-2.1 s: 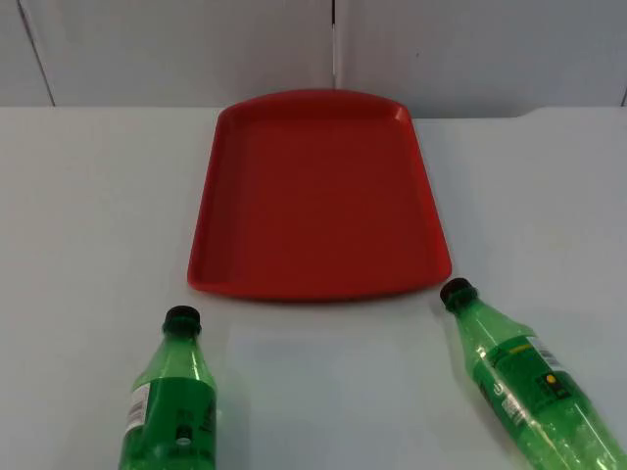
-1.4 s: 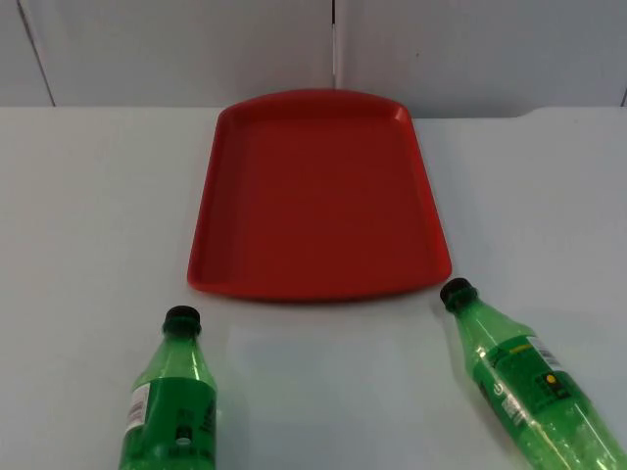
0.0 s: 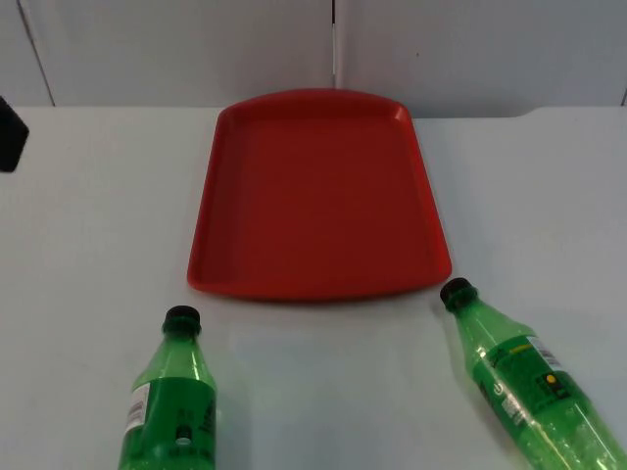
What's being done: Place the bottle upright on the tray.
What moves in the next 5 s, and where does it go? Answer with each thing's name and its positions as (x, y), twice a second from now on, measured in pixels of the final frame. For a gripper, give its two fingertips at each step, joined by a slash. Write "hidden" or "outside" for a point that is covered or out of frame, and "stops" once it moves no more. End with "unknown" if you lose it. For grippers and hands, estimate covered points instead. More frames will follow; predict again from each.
green plastic bottle: (170, 409) (170, 409) (170, 409) (170, 409) (170, 409) (170, 409) (170, 409) (170, 409) (177, 392) (187, 362) (197, 333)
robot's left gripper: outside outside/(94, 222) (25, 272)/(164, 276) (118, 327)/(238, 319) (101, 398)/(220, 384) (118, 424)/(231, 412) (153, 451)/(262, 441) (159, 447)/(266, 436) (170, 445)/(256, 436) (185, 443)/(241, 437) (193, 372)/(251, 366)

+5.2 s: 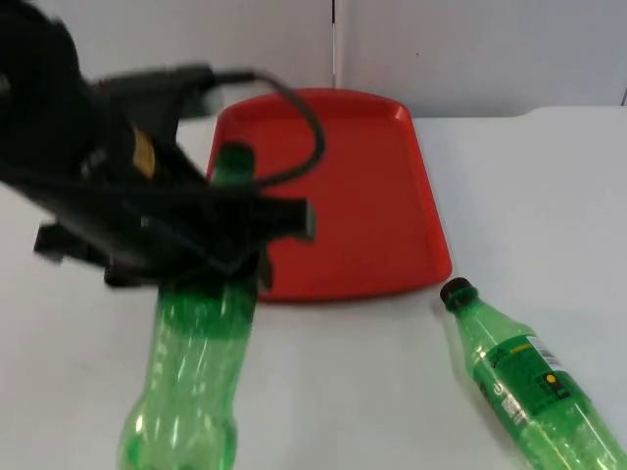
green plastic bottle: (201, 321) (223, 157) (238, 17) (243, 34) (258, 60) (272, 84) (281, 88) (277, 89) stops
robot's left gripper: (209, 292)/(267, 286) outside outside outside (265, 18)/(300, 27) (271, 46)/(304, 55) (283, 51)/(323, 64) (281, 53)/(327, 67) (276, 52)/(336, 71) (282, 70)/(339, 88) (249, 78)/(307, 100)

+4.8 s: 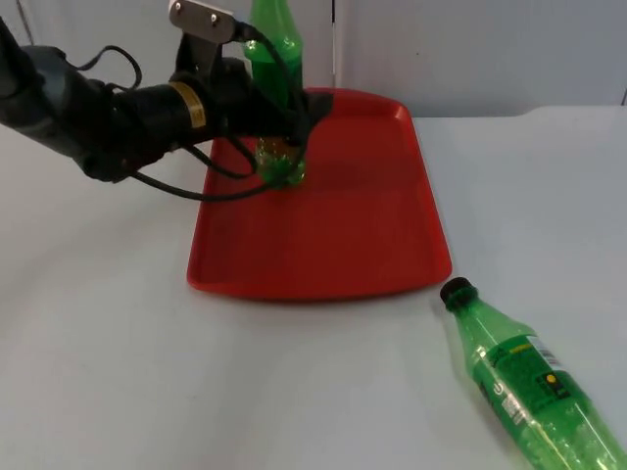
robot's left gripper: (263, 77)/(320, 97) (249, 80)/(307, 104) (207, 22)/(274, 52) outside outside outside outside stops

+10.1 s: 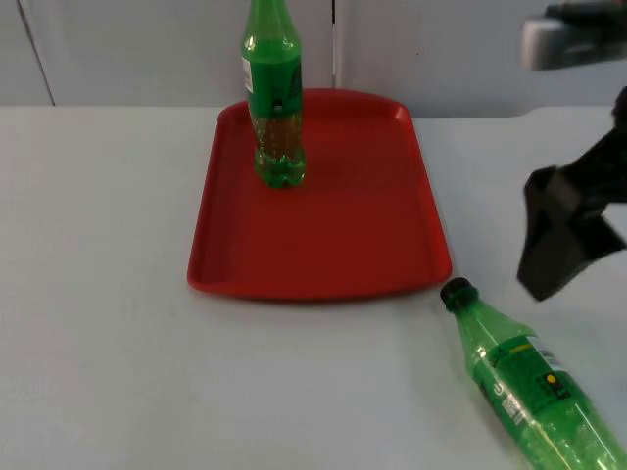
green plastic bottle: (535, 392) (535, 392) (535, 392) (535, 392) (535, 392) (535, 392) (540, 385) (549, 373) (572, 211) (541, 71) (498, 18)
robot's right gripper: (556, 271)/outside (516, 349)/(604, 314) (491, 381)/(574, 344) (478, 402)/(558, 365) (472, 409)/(550, 374) (470, 404)/(543, 371) (489, 403)/(532, 384) (496, 371)/(541, 354) (504, 166)/(555, 154) outside outside

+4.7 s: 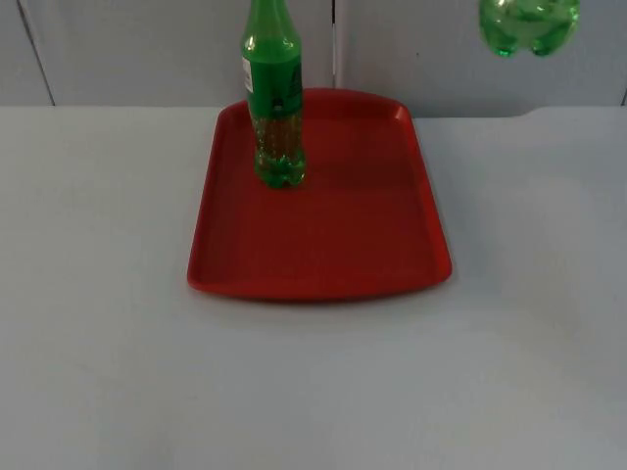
green plastic bottle: (529, 15) (477, 20) (426, 24) (374, 29) (356, 80) (352, 127) (355, 131) (358, 131) stops
robot's right gripper: outside outside outside outside (323, 30)/(358, 13) (318, 106)/(350, 86) (329, 105)/(363, 88) (332, 106)/(366, 89) (323, 117)/(364, 96) (320, 129)/(367, 105) (321, 155)/(380, 127)

